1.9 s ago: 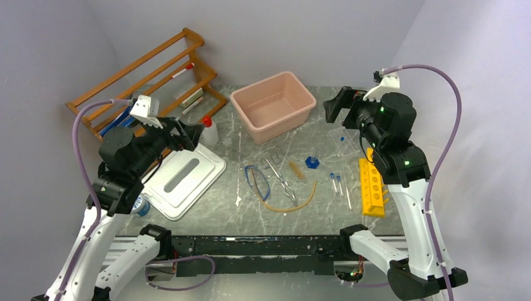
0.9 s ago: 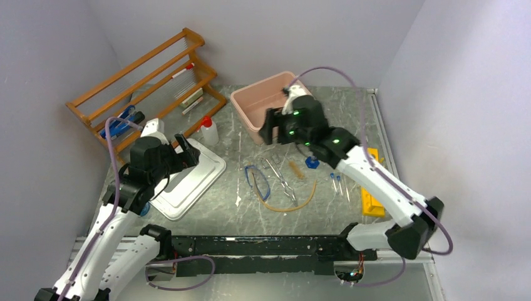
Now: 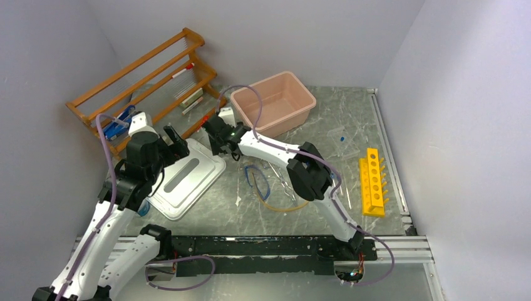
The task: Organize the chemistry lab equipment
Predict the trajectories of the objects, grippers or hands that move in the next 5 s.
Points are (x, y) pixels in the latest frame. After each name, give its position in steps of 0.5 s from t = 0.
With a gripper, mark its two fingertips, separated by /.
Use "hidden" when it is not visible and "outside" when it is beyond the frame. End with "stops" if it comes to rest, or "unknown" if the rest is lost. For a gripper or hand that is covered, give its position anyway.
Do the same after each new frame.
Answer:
robot's left gripper: (162, 151)/(185, 141) (167, 144)/(189, 134) (168, 137)/(191, 128) (178, 133)/(200, 126) (185, 132)/(206, 125) (186, 132)/(207, 125) (187, 132)/(207, 125) (183, 130)/(205, 122) (159, 129)/(183, 118) (154, 123)/(179, 113) (159, 118)/(184, 110)
robot's right gripper: (220, 149)/(239, 145) (224, 148)/(234, 145) (221, 116)/(233, 113) (247, 93)/(258, 91) (246, 111)/(256, 107) (246, 115)/(255, 111) (242, 113)/(257, 108) (240, 82)/(258, 80) (198, 112)/(217, 103) (202, 135)/(215, 121) (202, 138)/(213, 124)

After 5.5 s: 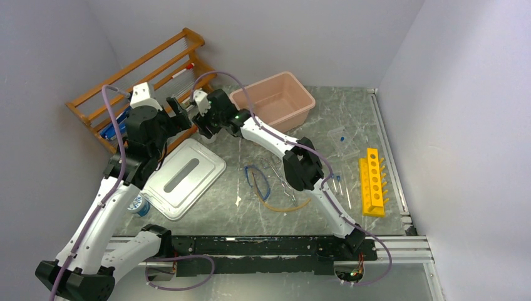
wash bottle with red spout: (208, 131) (207, 123) (226, 98) (255, 93) (264, 99) stops
robot's left gripper: (160, 119)/(186, 111) (160, 119)/(186, 111) (163, 113)/(188, 106) (188, 107)/(211, 106) (193, 108)/(215, 107) (195, 109)/(216, 108) (195, 109)/(216, 108) (192, 108)/(214, 107) (184, 111)/(208, 110) (201, 136)/(221, 134) (203, 139)/(222, 136)
robot's right gripper: (201, 132)/(209, 122) (202, 125)/(211, 116) (227, 75)/(240, 69) (258, 83)/(270, 77) (260, 99)/(271, 94) (260, 102)/(270, 97) (255, 103)/(268, 96) (256, 93)/(272, 85) (271, 88)/(289, 83) (260, 158)/(277, 153) (252, 176)/(266, 171)

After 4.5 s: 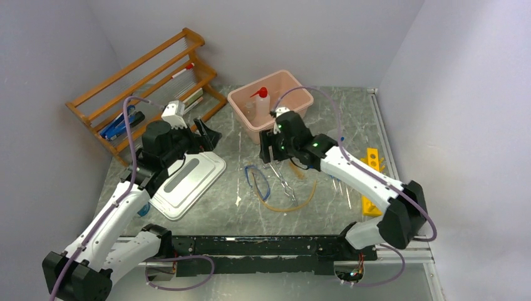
blue-framed safety glasses: (258, 182) (258, 182) (257, 181) (254, 175) (251, 153) (257, 155) (250, 166) (250, 166) (250, 166) (252, 151) (256, 125)
robot's left gripper: (201, 136)/(221, 134) (203, 138)/(222, 136) (205, 139)/(225, 137) (205, 139)/(225, 137) (211, 141)/(229, 138) (212, 135)/(230, 133) (214, 136)/(233, 134) (202, 149)/(221, 143) (200, 152)/(218, 144) (199, 152)/(218, 144) (187, 146)/(206, 137)
robot's right gripper: (260, 155)/(278, 150) (252, 176)/(266, 171) (251, 177)/(262, 173) (253, 169)/(260, 167) (250, 147)/(256, 146) (262, 95)/(268, 96) (257, 117)/(268, 116) (243, 166)/(254, 155) (239, 166)/(244, 159) (240, 164)/(240, 163) (234, 145)/(234, 145)

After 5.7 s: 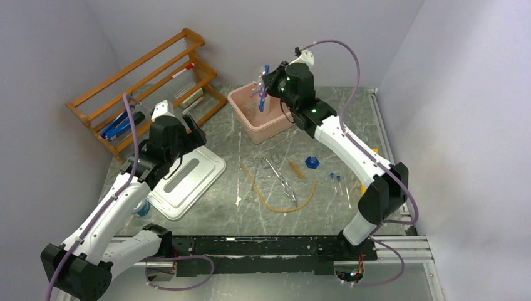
blue-framed safety glasses: (261, 88) (265, 111) (263, 117) (265, 119) (267, 119) (267, 119) (267, 119) (267, 119) hidden hidden hidden
graduated cylinder with blue base: (314, 155) (314, 155) (314, 155) (314, 155) (314, 155) (314, 155) (314, 154) (307, 151) (289, 141) (270, 141) (260, 143)
robot's left gripper: (184, 141)/(203, 132) (183, 139)/(204, 131) (180, 138)/(202, 131) (178, 138)/(200, 130) (184, 133)/(208, 128) (199, 125)/(221, 127) (213, 124)/(233, 129) (220, 123)/(238, 127) (252, 120)/(267, 129) (274, 133)/(279, 142) (269, 139)/(271, 148)
robot's right gripper: (265, 77)/(266, 77) (273, 96)/(273, 96) (270, 110)/(270, 110) (269, 105)/(273, 111) (277, 82)/(286, 88) (311, 108)/(334, 115) (312, 135)/(326, 138) (315, 140)/(320, 141) (301, 126)/(306, 126) (275, 127)/(278, 126) (270, 129)/(272, 128)

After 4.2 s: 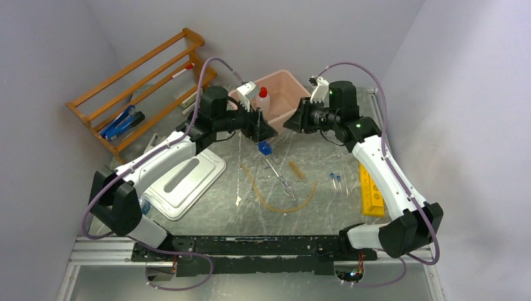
graduated cylinder with blue base: (277, 139) (263, 143) (259, 143) (261, 124) (265, 108) (267, 112) (263, 120) hidden (259, 123) stops
robot's left gripper: (269, 124)/(278, 134) (272, 139)/(276, 147) (265, 143)/(267, 149) (262, 133)/(263, 136) (272, 101)/(274, 104) (270, 115)/(272, 118) (264, 131)/(265, 134) (262, 129)/(266, 135) (260, 99)/(270, 111) (241, 111)/(256, 120) (220, 135)/(237, 137)
robot's right gripper: (285, 125)/(289, 124) (271, 129)/(274, 128) (270, 128)/(272, 127) (271, 113)/(283, 112) (318, 87)/(337, 95) (318, 96)/(336, 104) (313, 98)/(331, 106) (310, 100)/(327, 108) (303, 107)/(322, 112) (279, 152)/(294, 153) (257, 171)/(266, 174)

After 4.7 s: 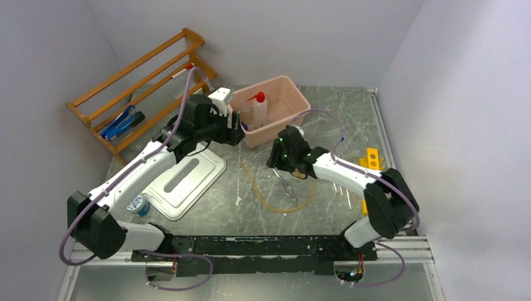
small clear glass flask: (247, 157) hidden hidden hidden hidden hidden hidden (252, 146) hidden hidden hidden
robot's left gripper: (228, 129)/(245, 135) (214, 136)/(232, 137) (204, 135)/(223, 135) (195, 136)/(215, 134) (200, 138)/(220, 136) (235, 139)/(249, 141) (255, 141)/(260, 142) (259, 138)/(260, 138) (256, 120)/(256, 120) (262, 117)/(263, 117) (260, 129)/(260, 129)
robot's right gripper: (267, 164)/(277, 166) (252, 174)/(259, 176) (253, 174)/(256, 175) (255, 175)/(256, 175) (255, 165)/(256, 165) (257, 137)/(258, 137) (257, 124)/(258, 124) (255, 123)/(256, 123) (268, 104)/(279, 108) (307, 105)/(321, 114) (313, 112)/(326, 121)

